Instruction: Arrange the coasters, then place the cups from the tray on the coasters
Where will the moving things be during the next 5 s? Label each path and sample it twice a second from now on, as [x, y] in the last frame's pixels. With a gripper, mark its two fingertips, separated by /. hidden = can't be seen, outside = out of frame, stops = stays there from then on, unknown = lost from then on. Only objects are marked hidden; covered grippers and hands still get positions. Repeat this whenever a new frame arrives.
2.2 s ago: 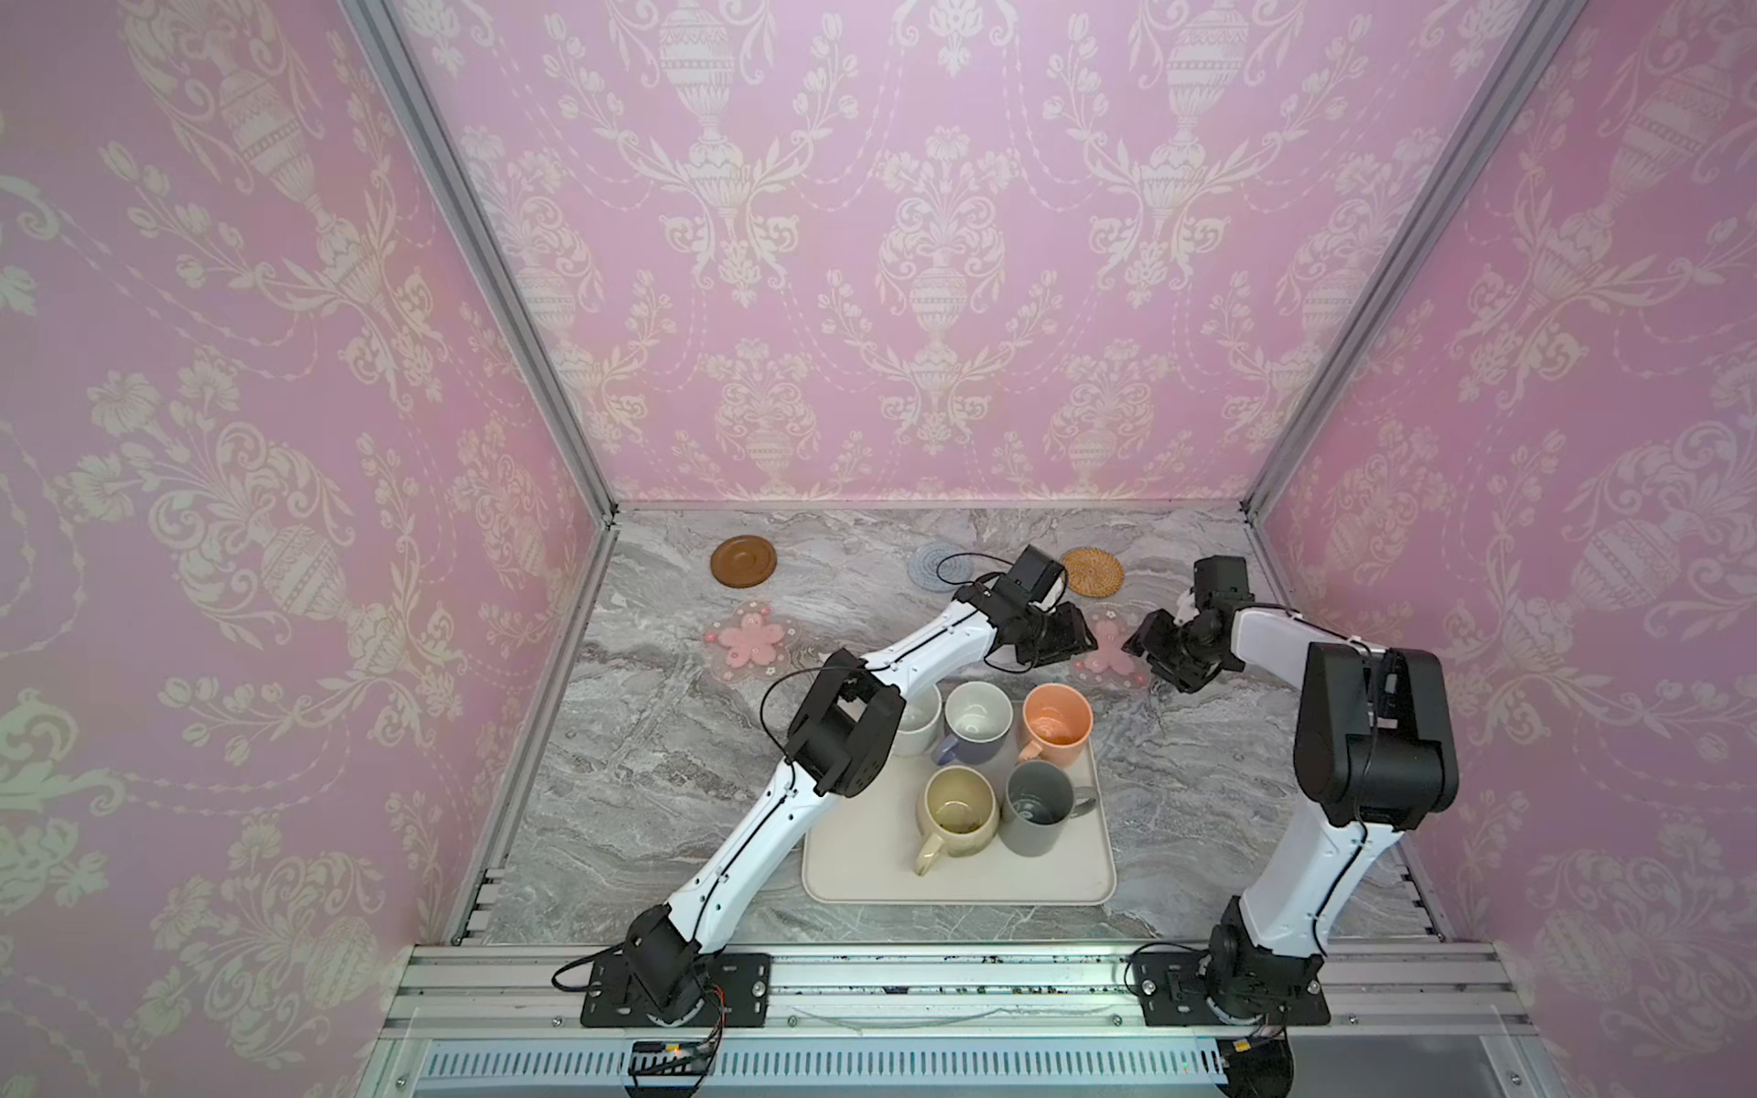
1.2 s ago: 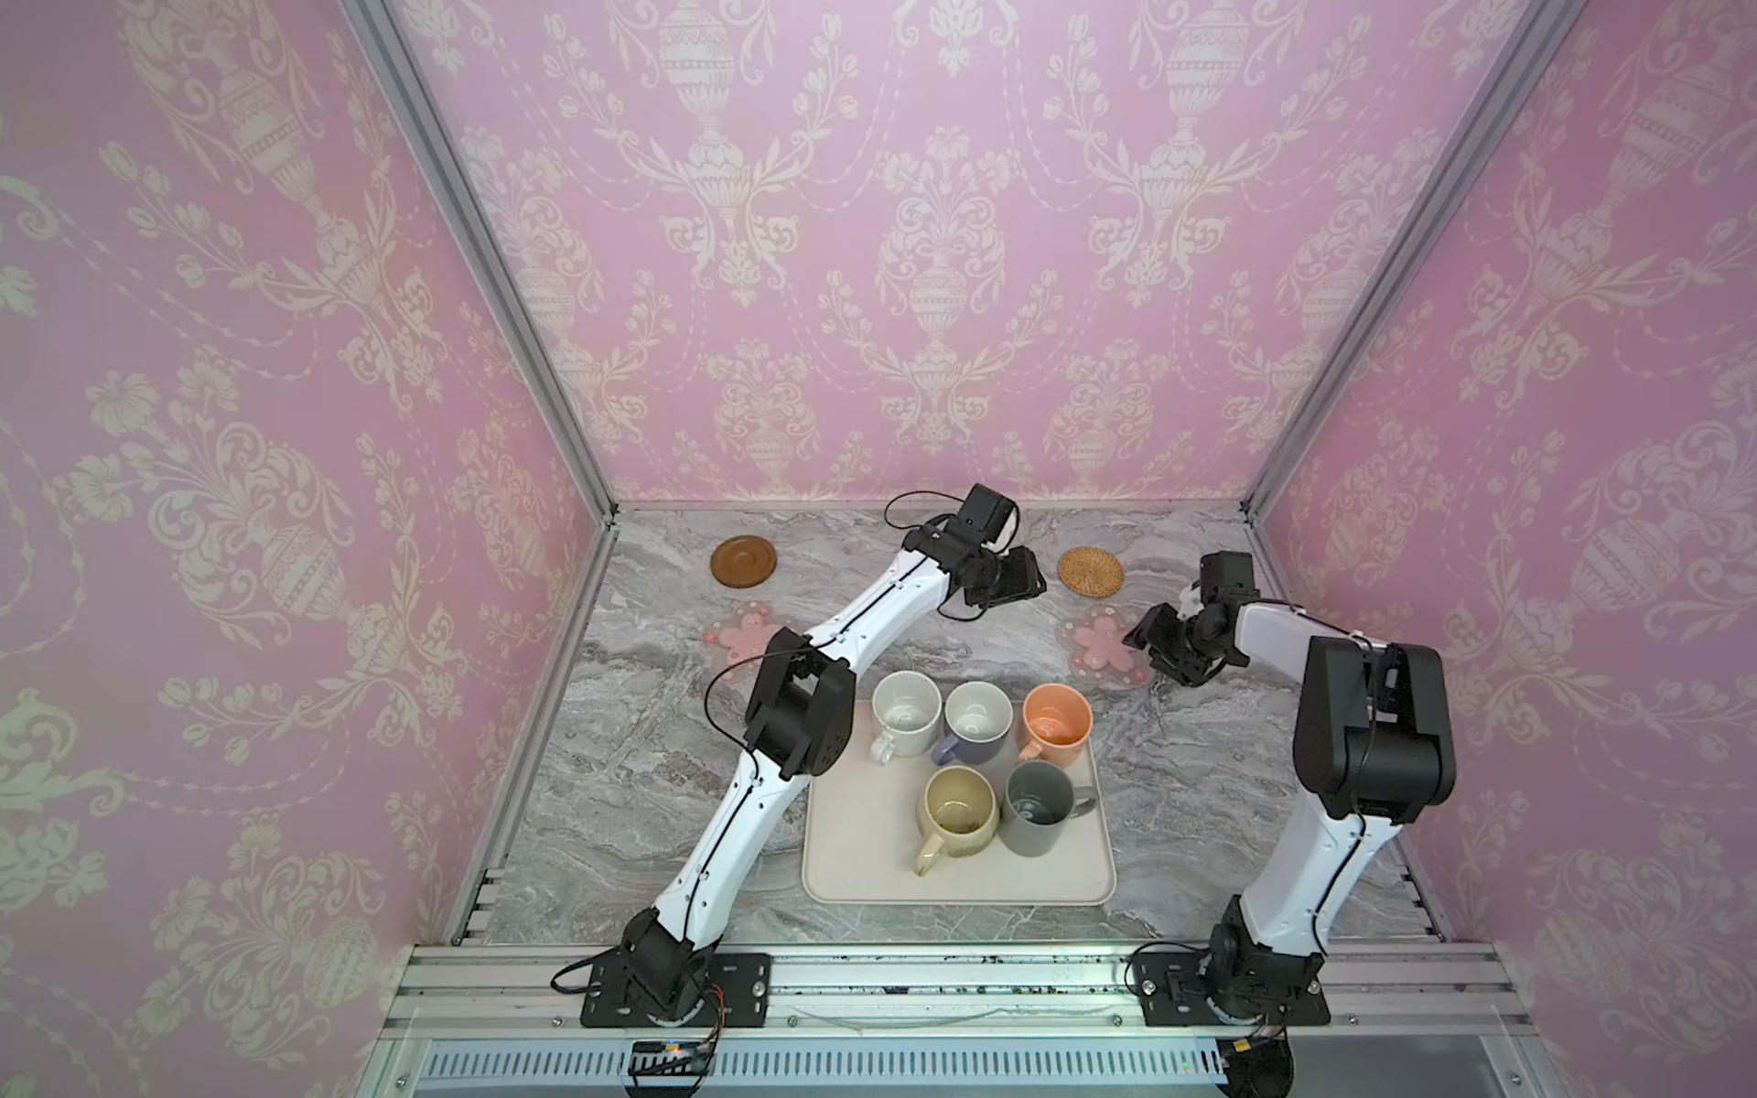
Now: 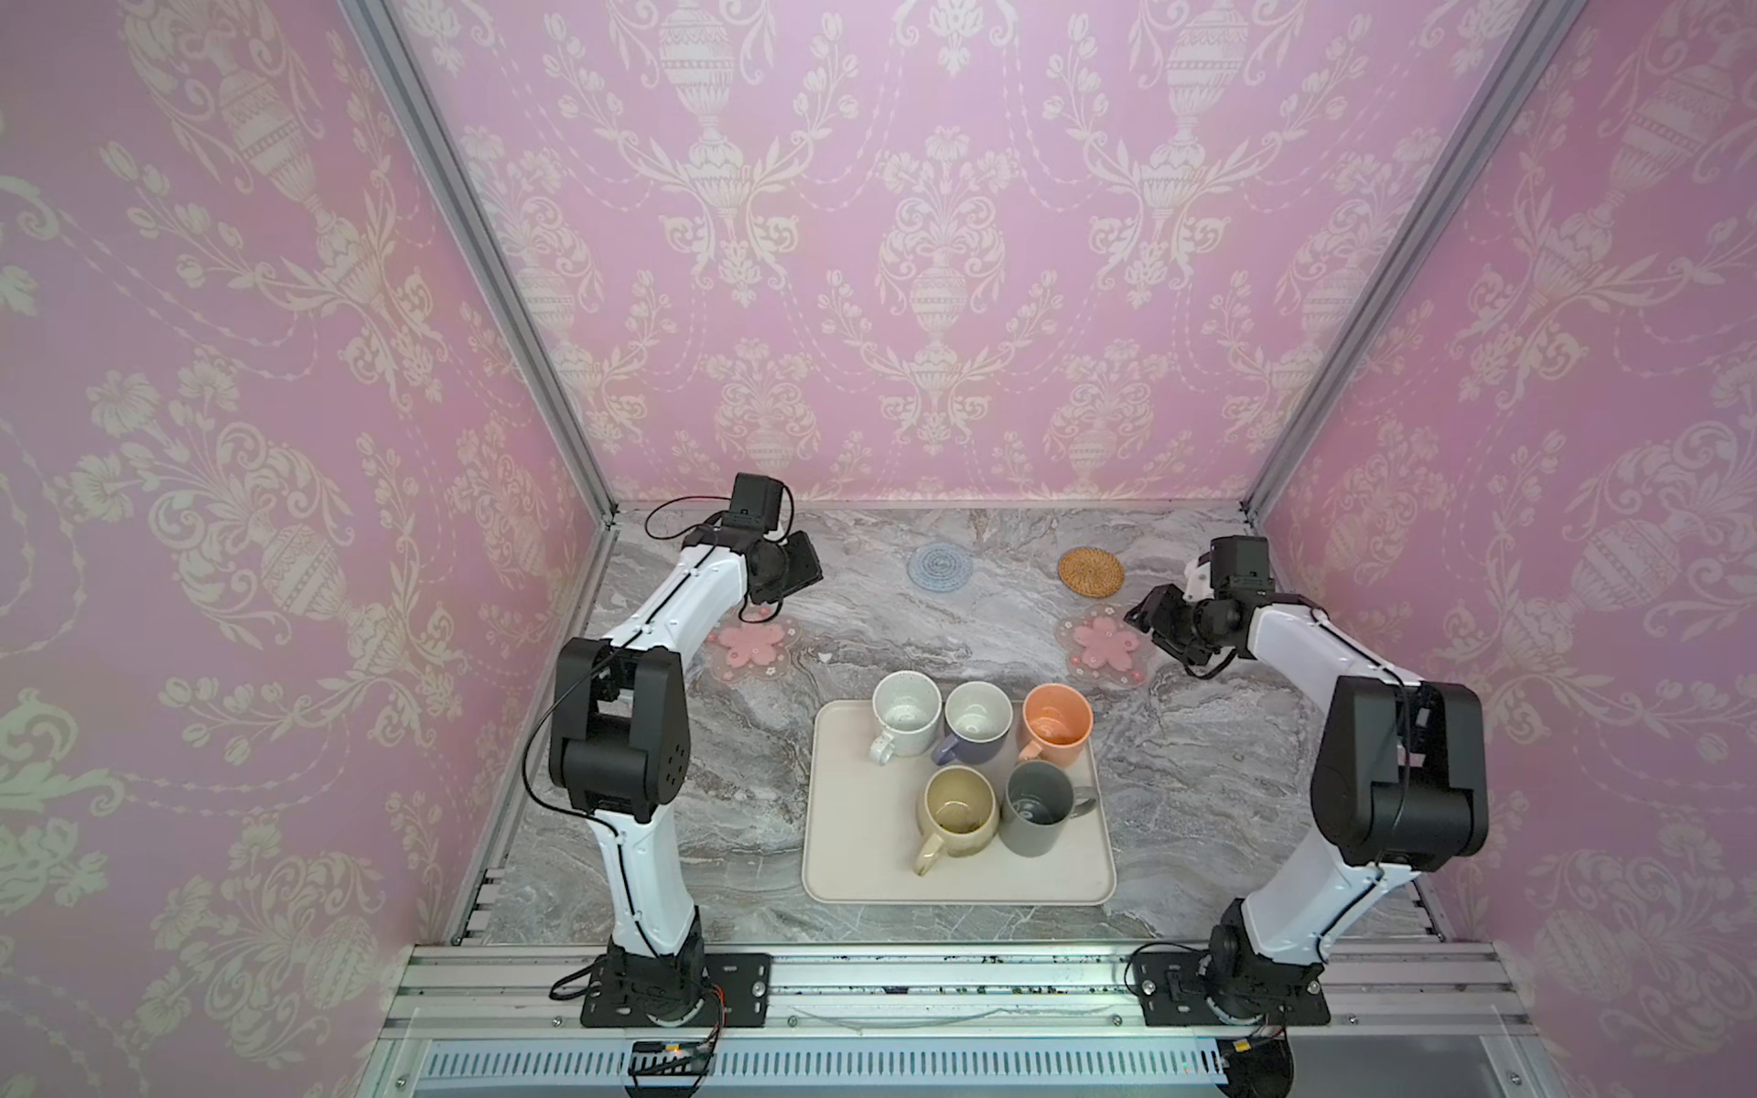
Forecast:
dark brown round coaster: hidden hidden hidden hidden [744, 563] [752, 561] [760, 560] [821, 557] [835, 576] [848, 609] [848, 622]
robot's left gripper: [796, 581]/[819, 569] [762, 563]/[771, 558] [738, 544]/[739, 544] [741, 543]/[742, 543] [740, 558]/[741, 557] [743, 565]/[744, 564] [768, 555]/[769, 555] [825, 556]/[826, 556] [839, 578]/[841, 577] [847, 614]/[851, 613] [844, 635]/[847, 634]
robot's right gripper: [1127, 617]/[1153, 637] [1144, 625]/[1174, 641] [1152, 623]/[1183, 638] [1152, 632]/[1183, 647] [1150, 632]/[1181, 648] [1150, 630]/[1181, 645] [1148, 636]/[1179, 652] [1148, 639]/[1178, 655] [1146, 647]/[1176, 664] stops

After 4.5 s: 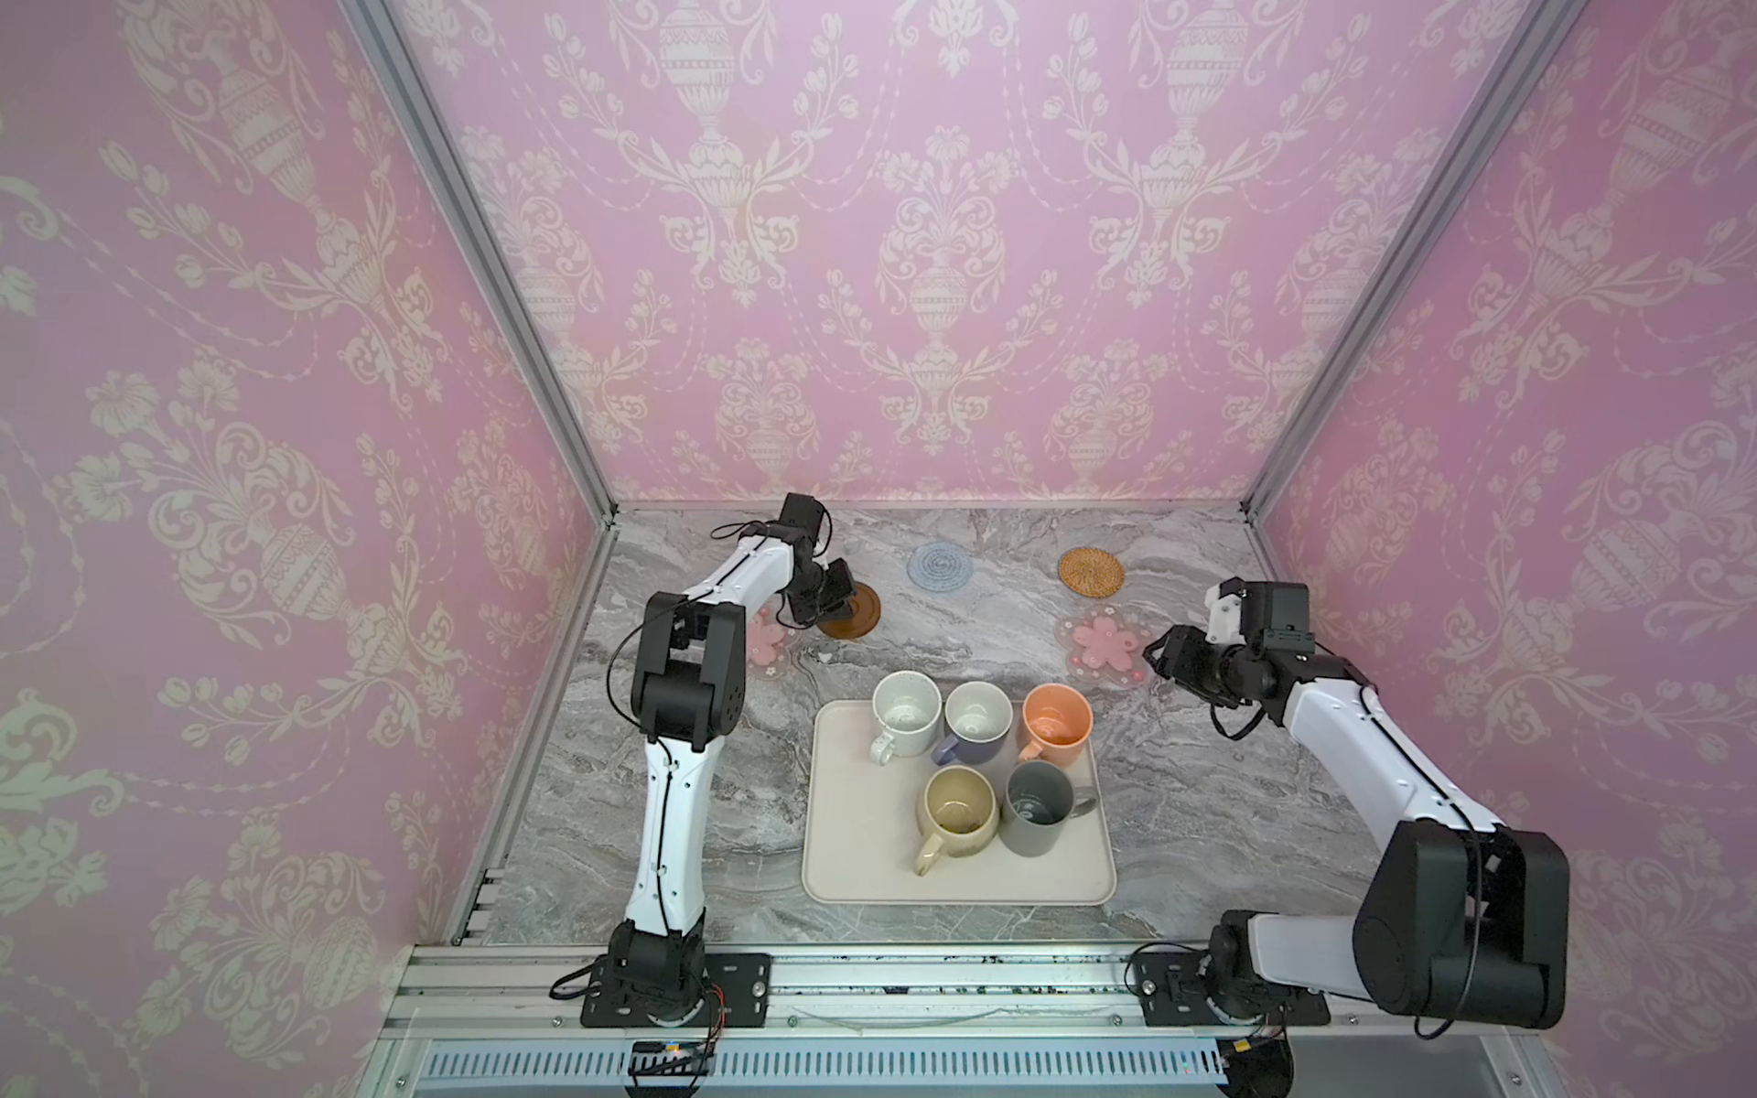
tan woven round coaster: [1090, 571] [1090, 571] [1090, 571] [1090, 571] [1090, 571] [1090, 571] [1090, 571] [1090, 571] [1082, 571] [1055, 574] [1026, 585]
robot's left gripper: [847, 614]/[851, 613] [844, 635]/[847, 634] [844, 638]/[848, 637] [842, 644]/[847, 642] [839, 606]/[845, 603] [815, 593]/[828, 589] [778, 593]/[794, 587] stops
robot's right gripper: [1145, 652]/[1175, 668] [1145, 652]/[1175, 669] [1145, 652]/[1174, 670] [1143, 651]/[1172, 669] [1121, 639]/[1146, 654] [1114, 604]/[1123, 609] [1099, 564]/[1109, 570] [1089, 567]/[1098, 573] [1081, 565]/[1090, 570] [1049, 570]/[1059, 576] [1019, 578]/[1029, 583]

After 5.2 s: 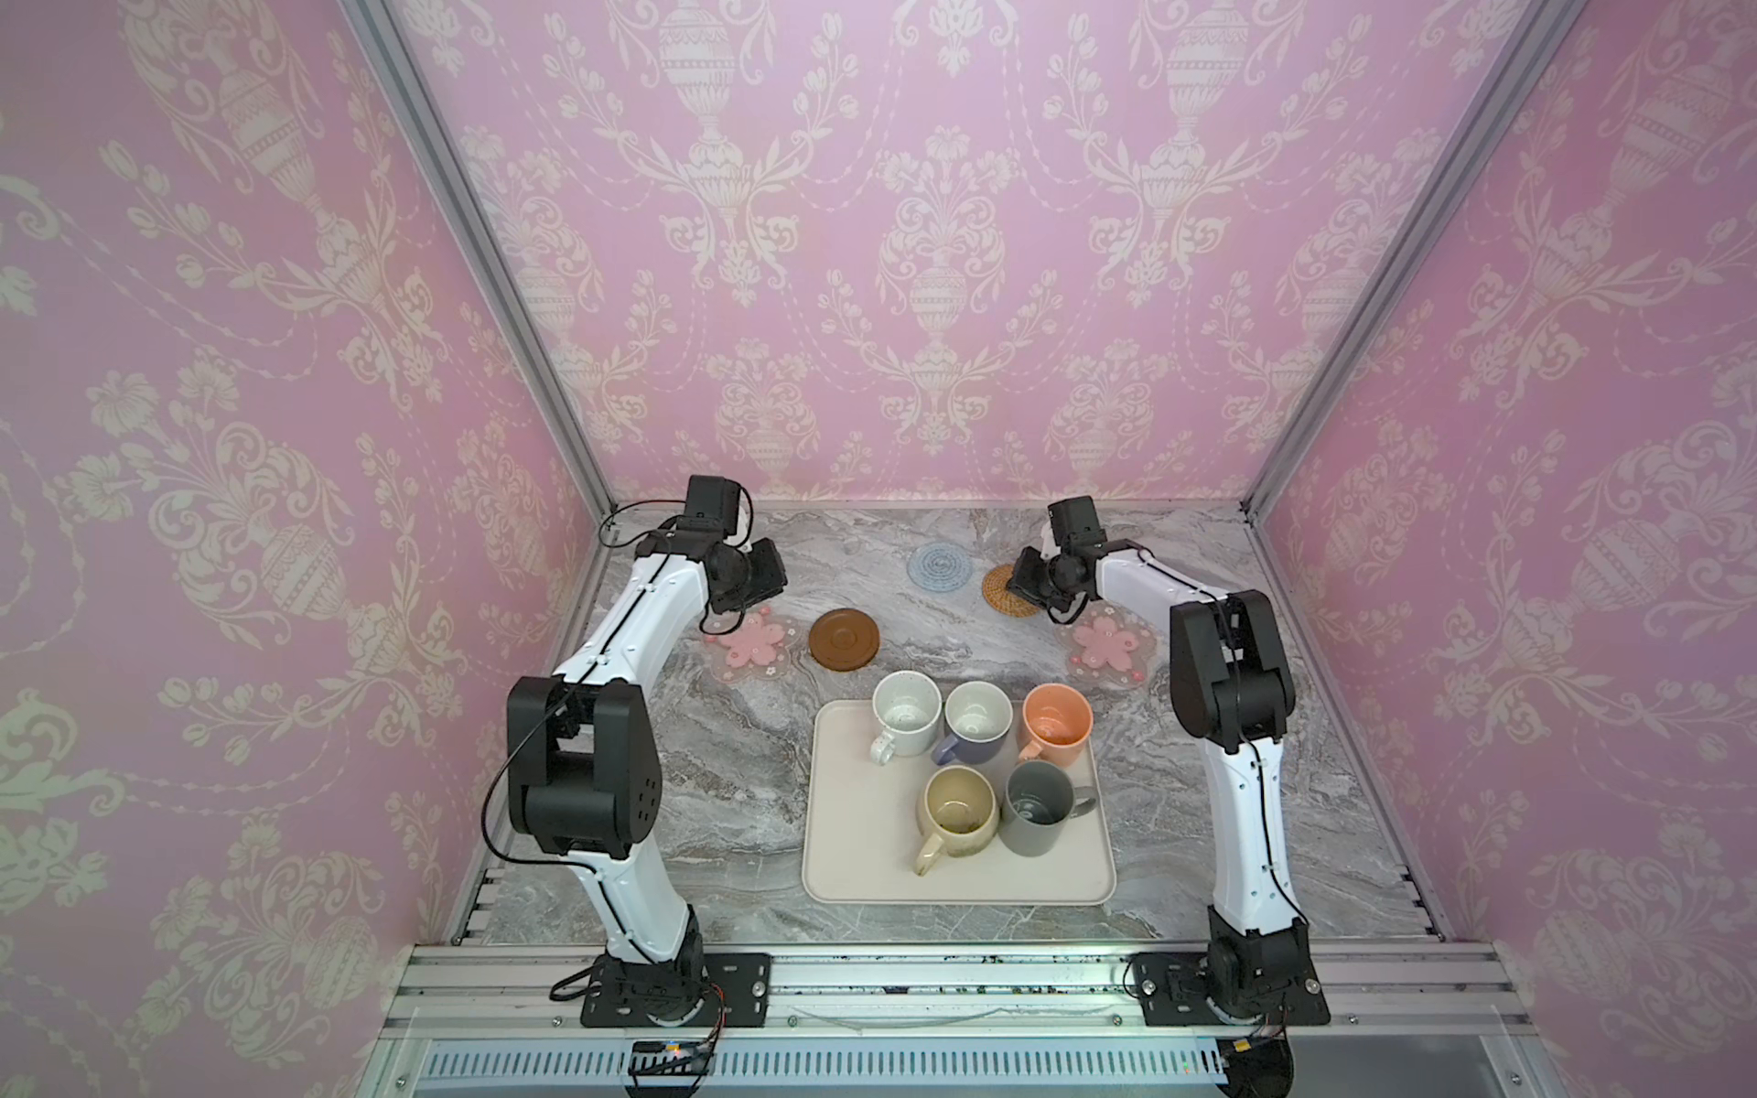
tan woven round coaster: [1016, 590] [1005, 615] [1010, 631] [1015, 640] [1020, 646] stops
robot's left gripper: [767, 588]/[782, 581] [765, 584]/[780, 577] [765, 585]/[780, 577] [767, 586]/[782, 578] [767, 586]/[782, 577] [767, 582]/[783, 573] [797, 552]/[814, 545] [820, 554]/[837, 548] [824, 559]/[841, 553] [823, 568]/[840, 563] [819, 575]/[836, 569]
robot's right gripper: [1007, 586]/[1017, 591] [998, 611]/[1008, 616] [1003, 629]/[1013, 634] [1008, 636]/[1018, 641] [1011, 637]/[1026, 645] [1032, 630]/[1052, 640] [1063, 637]/[1085, 645] [1069, 648]/[1092, 654] [1070, 649]/[1092, 654] [1080, 653]/[1103, 656] [1092, 649]/[1115, 652]

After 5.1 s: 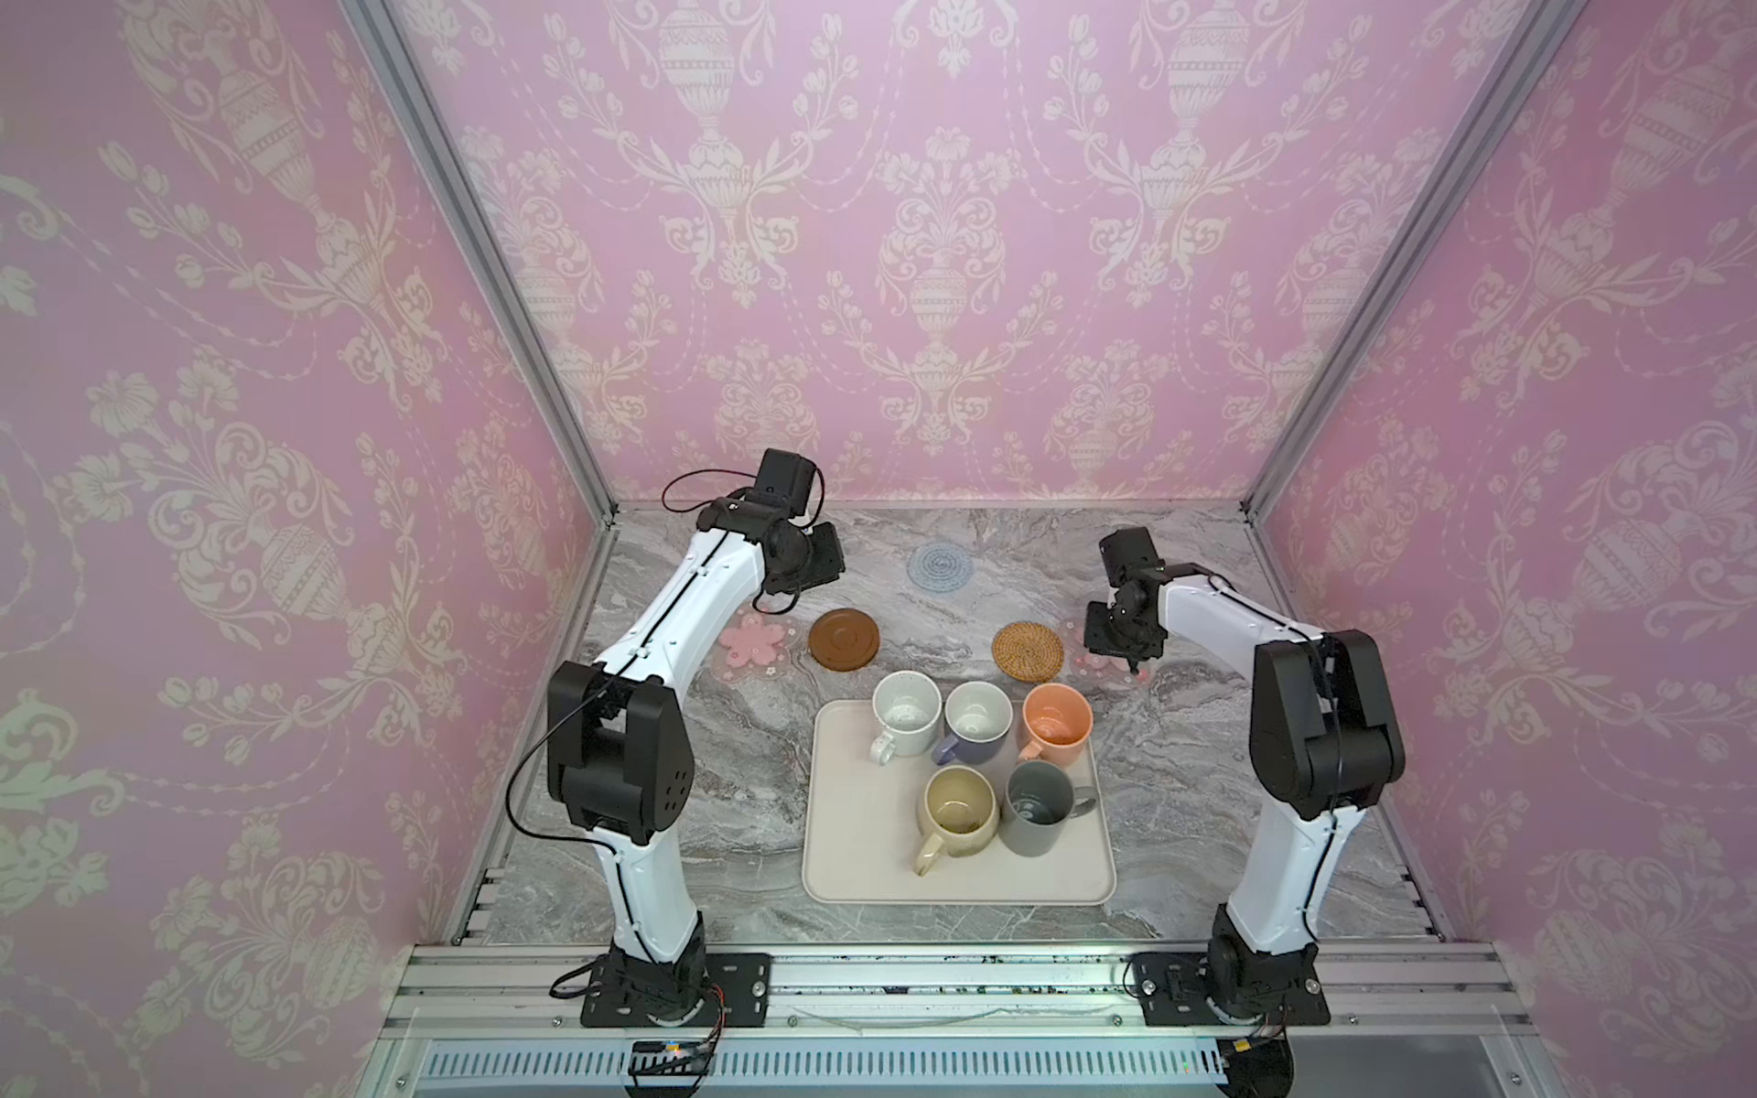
robot's left gripper: [818, 575]/[835, 569] [805, 581]/[822, 574] [802, 582]/[819, 576] [804, 581]/[821, 575] [804, 581]/[821, 575] [806, 579]/[823, 572] [812, 589]/[828, 582] [812, 604]/[828, 597] stops
robot's right gripper: [1097, 644]/[1121, 647] [1070, 638]/[1104, 641] [1074, 649]/[1109, 648] [1066, 647]/[1102, 645] [1068, 649]/[1103, 647] [1084, 647]/[1119, 646] [1064, 639]/[1097, 638] [1017, 628]/[1029, 629] [1004, 649]/[1010, 649] [1013, 648]/[1018, 649] [1014, 646]/[1025, 647]

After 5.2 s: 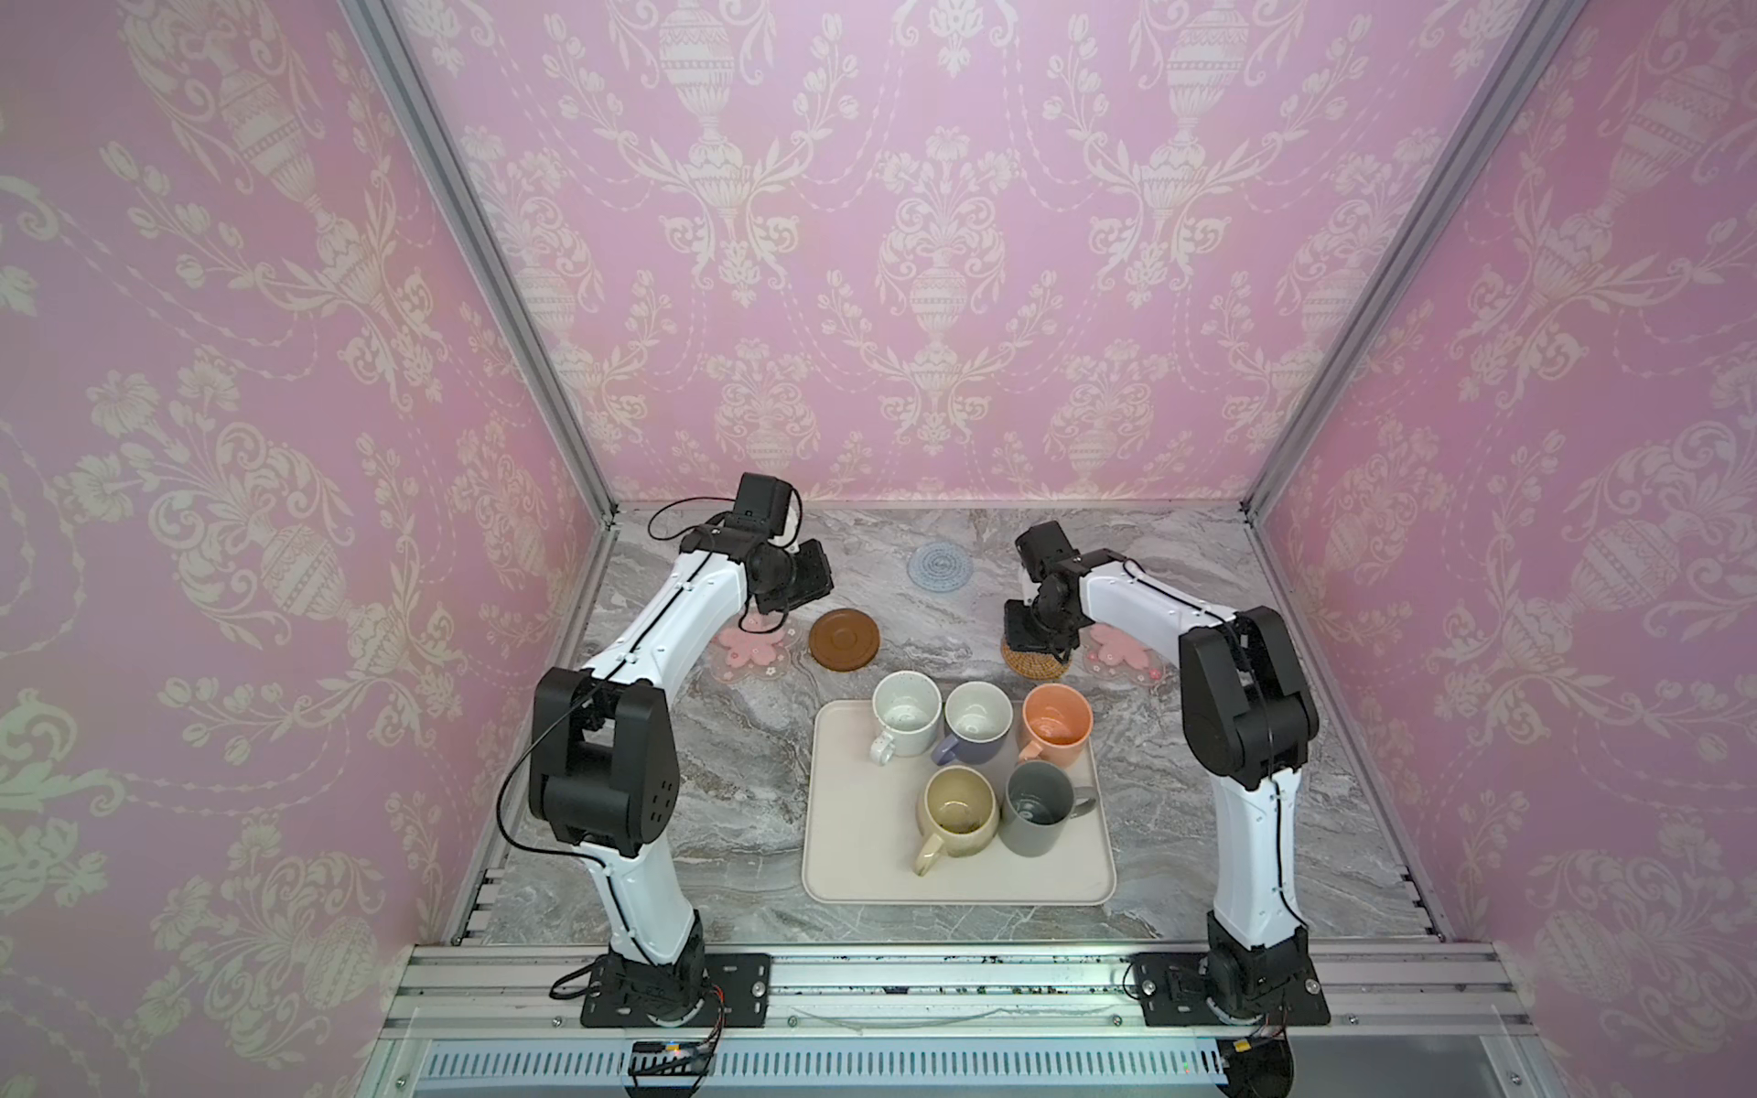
light blue round coaster: [939, 565] [939, 565] [939, 565] [939, 565] [936, 574] [932, 587] [927, 601] [933, 619] [943, 636] [951, 646] [953, 649]
robot's left gripper: [816, 592]/[832, 584] [857, 578]/[873, 572] [909, 554]/[917, 551] [931, 563]/[937, 561] [942, 572]/[948, 570] [939, 577]/[943, 576] [924, 609]/[929, 607] [931, 632]/[936, 630] [942, 650]/[948, 648] stops
robot's right gripper: [1012, 644]/[1030, 645] [1006, 603]/[1028, 605] [1058, 615]/[1083, 619] [1076, 620]/[1102, 626] [1086, 621]/[1112, 628] [1082, 623]/[1108, 630] [1079, 633]/[1104, 642] stops

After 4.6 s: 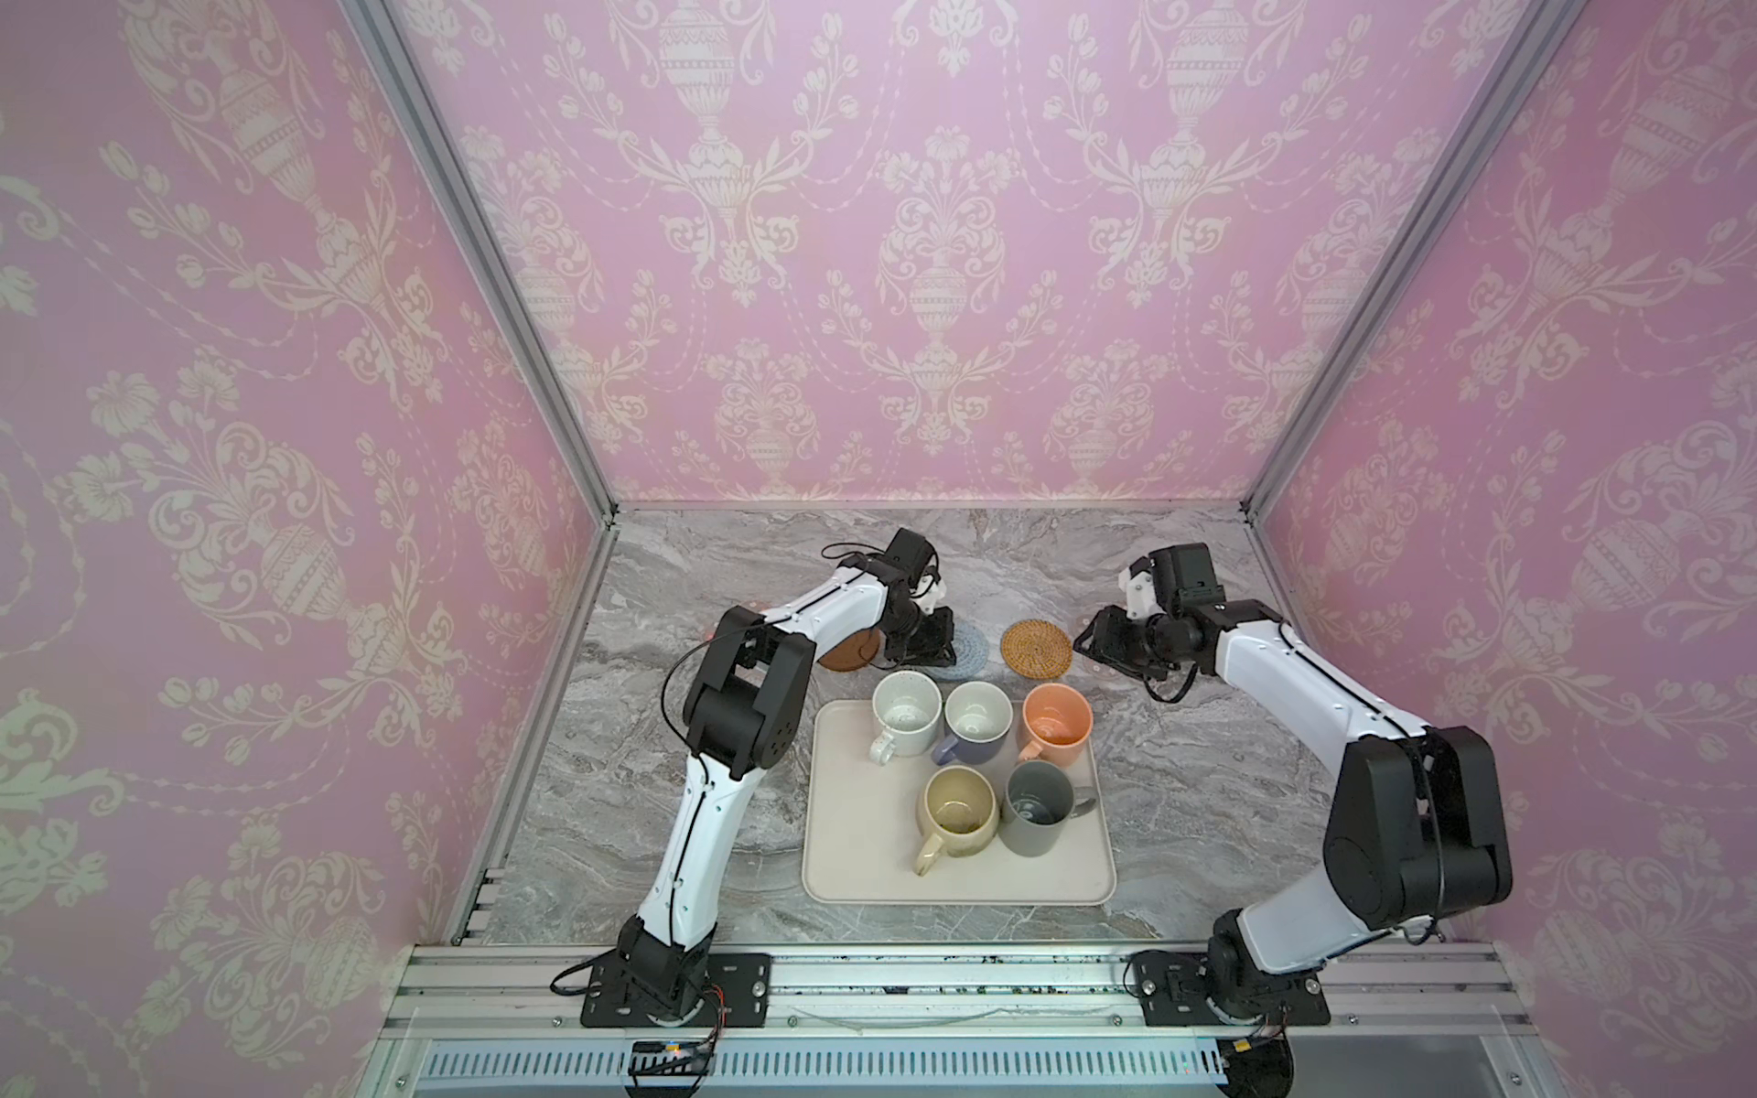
robot's left gripper: [947, 663]/[955, 662] [945, 648]/[955, 647] [943, 639]/[953, 638] [935, 653]/[945, 652] [939, 646]/[949, 645] [937, 644]/[948, 643] [945, 609]/[956, 607] [949, 621]/[959, 619] [942, 648]/[952, 646] stops

